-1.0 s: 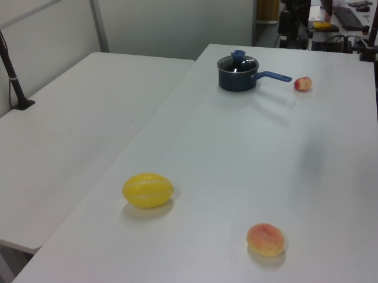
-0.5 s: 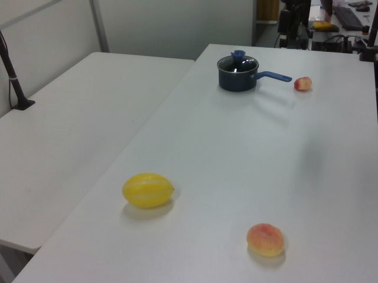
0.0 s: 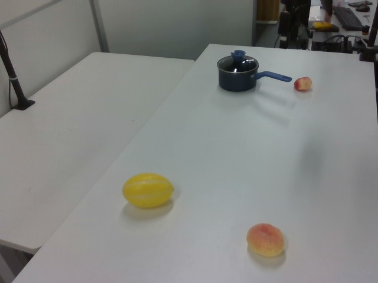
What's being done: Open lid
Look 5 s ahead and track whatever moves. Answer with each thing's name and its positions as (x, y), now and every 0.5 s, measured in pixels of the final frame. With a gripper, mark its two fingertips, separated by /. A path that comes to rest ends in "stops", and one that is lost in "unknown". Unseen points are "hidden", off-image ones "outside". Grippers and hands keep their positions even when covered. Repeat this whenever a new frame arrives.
gripper: (292, 41)/(283, 49) (285, 27)/(272, 34) (271, 28)/(254, 34) (261, 37)/(243, 43) (251, 43)/(234, 48) (248, 46)/(231, 52) (248, 49)/(232, 56) (245, 51)/(233, 57) (244, 52)/(233, 57) (244, 51)/(233, 56) (242, 42)/(230, 47)

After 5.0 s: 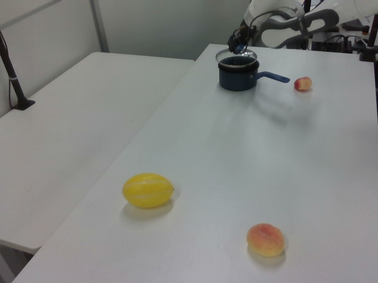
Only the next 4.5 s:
glass lid with blue knob: (236, 57) (232, 43) (235, 60) (247, 85) (262, 108) (272, 122) (275, 131) (274, 135) stops
gripper: (242, 44)/(231, 49) (238, 31)/(226, 36) (239, 45)/(228, 51) (247, 71)/(238, 79) (260, 95)/(253, 105) (270, 109)/(265, 120) (274, 115)/(270, 127) (276, 120)/(272, 132) (279, 112)/(273, 128) (276, 73)/(264, 87)

